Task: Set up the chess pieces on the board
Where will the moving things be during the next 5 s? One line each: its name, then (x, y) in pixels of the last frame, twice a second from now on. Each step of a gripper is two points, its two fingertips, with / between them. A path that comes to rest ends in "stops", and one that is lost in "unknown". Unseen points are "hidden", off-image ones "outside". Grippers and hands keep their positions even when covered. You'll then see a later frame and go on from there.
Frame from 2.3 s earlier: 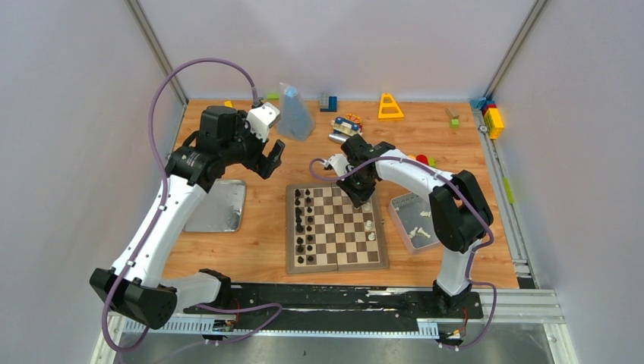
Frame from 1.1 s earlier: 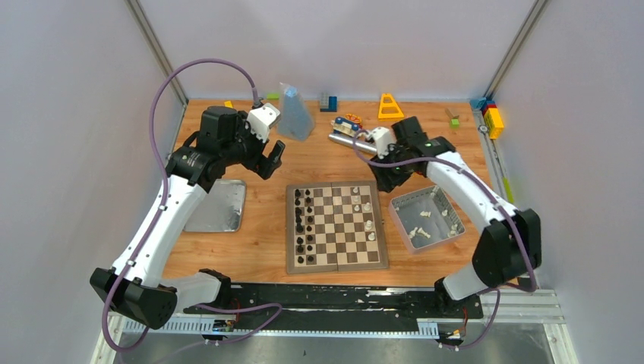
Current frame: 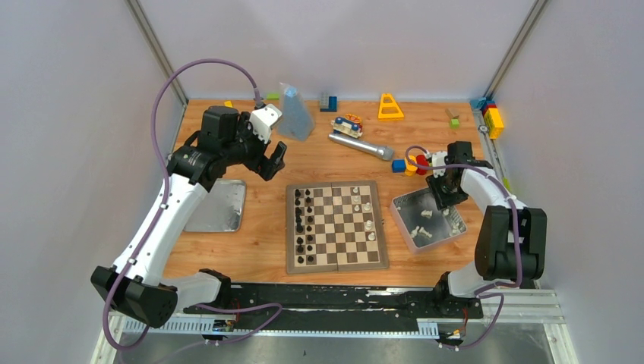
white chess pawn: (445, 212) (445, 212) (445, 212) (444, 212) hidden hidden hidden hidden hidden hidden (357, 217)
tall white chess piece: (425, 232) (427, 229) (430, 226) (433, 224) stops
robot's right gripper: (440, 208)/(449, 205) (442, 213)/(450, 210) (442, 213)/(448, 211) (441, 207)/(442, 206) (385, 202)/(386, 200) (360, 215)/(361, 213) (357, 216)/(358, 215) (358, 216)/(359, 214) (357, 219)/(360, 214) (361, 207)/(368, 196) (431, 213)/(445, 207)

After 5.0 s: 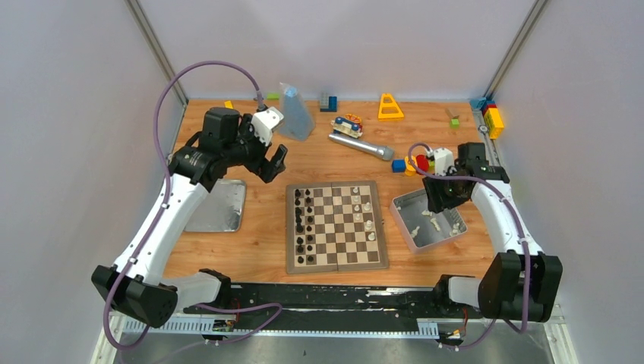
white chess piece: (414, 232) (414, 232) (414, 232) (414, 232) (414, 232) (415, 233) (417, 222) (413, 199) (401, 173) (394, 155) (393, 150)
robot's left gripper: (263, 146)/(284, 167) (277, 158)/(294, 177) (284, 163)/(299, 182) (285, 163)/(300, 181) (285, 163)/(300, 181) (285, 162)/(300, 181) (285, 162)/(300, 180) (289, 154)/(304, 173) (350, 158)/(362, 169) (375, 146)/(382, 148) (384, 152)/(390, 152)
robot's right gripper: (429, 209)/(442, 203) (429, 227)/(441, 222) (415, 224)/(423, 222) (414, 224)/(420, 223) (414, 226)/(419, 226) (416, 225)/(417, 225) (419, 212)/(420, 212) (421, 194)/(422, 194) (408, 162)/(409, 162) (401, 148)/(402, 149) (401, 143)/(401, 144)

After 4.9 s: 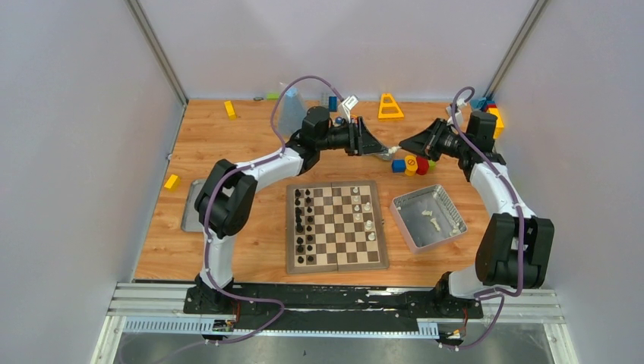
white chess piece: (393, 150) (393, 149) (392, 149) (375, 159) (335, 180) (306, 189) (297, 188) stops
small white chess piece: hidden hidden hidden hidden (378, 178) (366, 189) hidden hidden hidden hidden hidden
robot's left gripper: (382, 151)/(389, 150) (387, 152)/(390, 152) (389, 153)/(390, 153) (380, 163)/(380, 163) (334, 182)/(334, 182) (295, 188)/(295, 188) (289, 190)/(289, 190) stops
robot's right gripper: (401, 143)/(402, 144) (401, 142)/(401, 143) (400, 142)/(401, 143) (407, 142)/(408, 143) (383, 169)/(385, 168) (361, 195)/(362, 193) (356, 222)/(357, 220) stops

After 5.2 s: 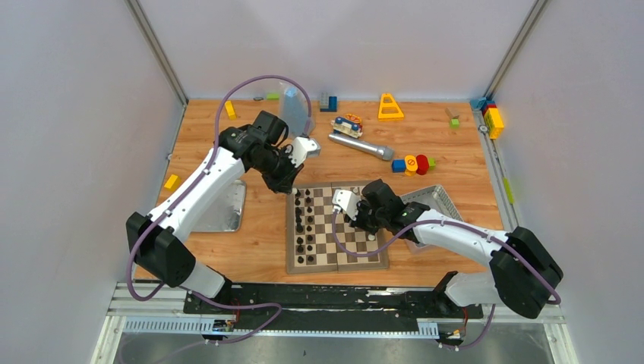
robot's right gripper: (355, 224)/(356, 221) (357, 224)/(357, 223) (355, 225)/(356, 220) (354, 226)/(355, 222) (354, 225)/(354, 223) (354, 224)/(354, 221) (346, 221)/(347, 219) (348, 223)/(348, 222) (350, 224)/(350, 223) (353, 225)/(353, 224) (354, 206)/(355, 205)

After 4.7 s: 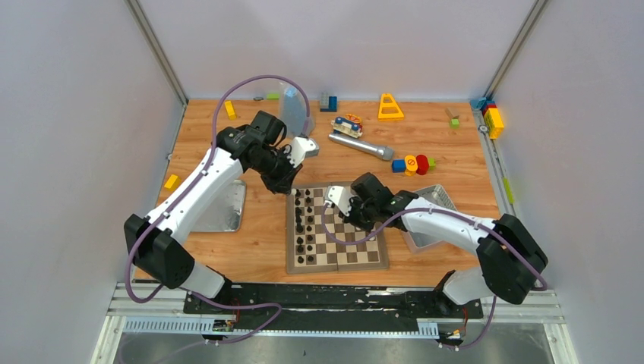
white chess piece: (294, 191) (305, 197) hidden (358, 227) stops
small white chess piece: hidden hidden hidden hidden hidden hidden hidden hidden hidden (362, 177) (366, 191)
robot's left gripper: (290, 193)/(290, 193) (306, 193)/(306, 193) (329, 210)/(329, 210) (335, 212)/(336, 215) (331, 201)/(334, 216) (287, 173)/(298, 190) (258, 169)/(274, 183) stops
robot's right gripper: (352, 224)/(353, 223) (379, 183)/(380, 182) (407, 175)/(407, 174) (407, 177)/(408, 177) (403, 180)/(406, 178) (363, 203)/(370, 191) (334, 215)/(339, 197) (334, 216)/(336, 206) (336, 211)/(337, 209) (359, 176)/(360, 174) (367, 187)/(368, 185)

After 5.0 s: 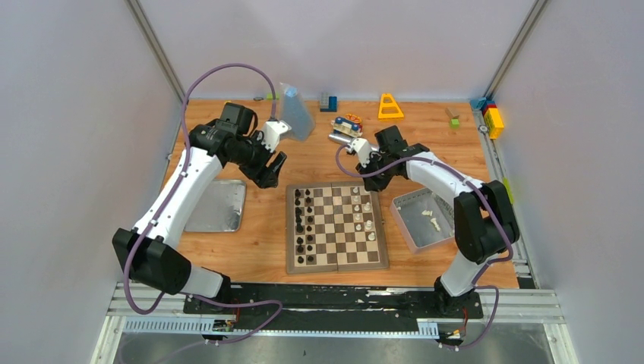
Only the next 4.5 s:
robot's left gripper: (262, 171)/(277, 185) (263, 171)/(278, 185) (264, 171)/(278, 185) (264, 171)/(278, 185) (264, 172)/(278, 186) (264, 172)/(278, 186) (268, 172)/(281, 186) (269, 174)/(282, 188) (269, 174)/(282, 188) (296, 174)/(303, 191)
robot's right gripper: (367, 188)/(368, 187) (367, 196)/(368, 194) (365, 198)/(365, 196) (365, 197)/(366, 196) (363, 201)/(370, 191) (385, 176)/(395, 167) (426, 217)/(440, 211) (432, 229)/(441, 225) (435, 226)/(437, 225) (408, 202)/(410, 200)

